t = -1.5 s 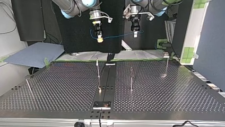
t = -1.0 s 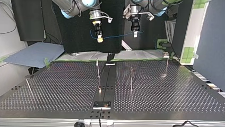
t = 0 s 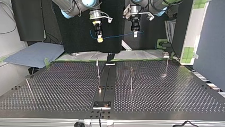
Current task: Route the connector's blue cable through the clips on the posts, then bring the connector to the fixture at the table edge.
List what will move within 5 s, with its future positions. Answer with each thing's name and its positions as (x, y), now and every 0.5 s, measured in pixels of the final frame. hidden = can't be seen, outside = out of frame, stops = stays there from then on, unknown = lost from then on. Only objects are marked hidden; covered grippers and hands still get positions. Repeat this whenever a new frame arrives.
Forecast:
blue cable with connector: (116, 36) (116, 36) (116, 36) (116, 36) (116, 36) (116, 35) (115, 34) (115, 35) (114, 40) (113, 48) (112, 53)
robot's left gripper: (136, 37) (136, 37) (136, 37) (135, 36) (135, 35) (135, 35) (135, 35) (133, 34) (136, 40) (138, 48) (145, 54)
robot's right gripper: (101, 40) (101, 40) (101, 40) (101, 40) (101, 40) (100, 38) (99, 37) (102, 40) (99, 47) (93, 56) (88, 59)

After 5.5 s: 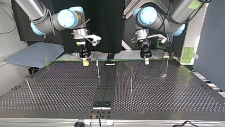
blue cable with connector: (113, 60) (112, 63) (112, 64) (112, 65) (111, 64) (111, 64) (112, 64) (113, 64) (111, 67) (110, 69) (110, 70)
robot's left gripper: (147, 64) (143, 70) (143, 71) (143, 72) (142, 75) (141, 75) (143, 73) (142, 74) (142, 75) (142, 78) (144, 80)
robot's right gripper: (87, 62) (88, 66) (88, 66) (88, 66) (87, 67) (88, 67) (91, 66) (90, 67) (87, 68) (84, 69) (82, 71)

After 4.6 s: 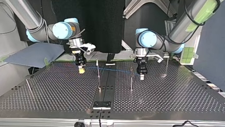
robot's left gripper: (142, 79) (144, 80) (143, 79) (145, 75) (142, 69) (138, 62) (137, 61) (137, 63) (135, 62) (138, 61) (137, 61)

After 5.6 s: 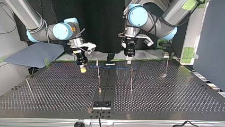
blue cable with connector: (108, 68) (108, 68) (108, 67) (108, 67) (108, 67) (108, 67) (108, 67) (108, 67) (108, 67) (108, 66) (108, 63)
robot's left gripper: (128, 61) (118, 63) (118, 63) (119, 66) (120, 72) (119, 71) (122, 72) (121, 72) (120, 72) (120, 72) (115, 67)
robot's right gripper: (85, 69) (85, 69) (85, 69) (85, 69) (85, 69) (85, 68) (85, 69) (85, 68) (85, 68) (85, 68) (85, 64)

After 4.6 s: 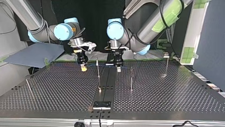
blue cable with connector: (108, 66) (108, 62) (109, 56) (108, 53) (107, 51) (107, 50) (106, 50) (104, 51) (103, 52) (102, 54) (101, 55)
robot's left gripper: (119, 71) (115, 66) (115, 60) (112, 56) (111, 53) (111, 52) (110, 52) (108, 52) (107, 54) (106, 56) (106, 57)
robot's right gripper: (85, 68) (85, 63) (86, 59) (84, 55) (83, 54) (83, 53) (81, 55) (79, 55) (76, 56) (75, 57) (73, 58)

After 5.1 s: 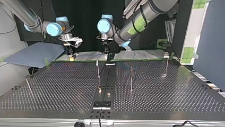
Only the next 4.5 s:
blue cable with connector: (101, 55) (101, 57) (101, 59) (101, 60) stops
robot's left gripper: (106, 58) (106, 60) (107, 62) (108, 64) (108, 65) (108, 66) (108, 67) (106, 66) (105, 63) (103, 59)
robot's right gripper: (73, 58) (73, 59) (73, 60) (72, 60) (72, 61) (70, 63) stops

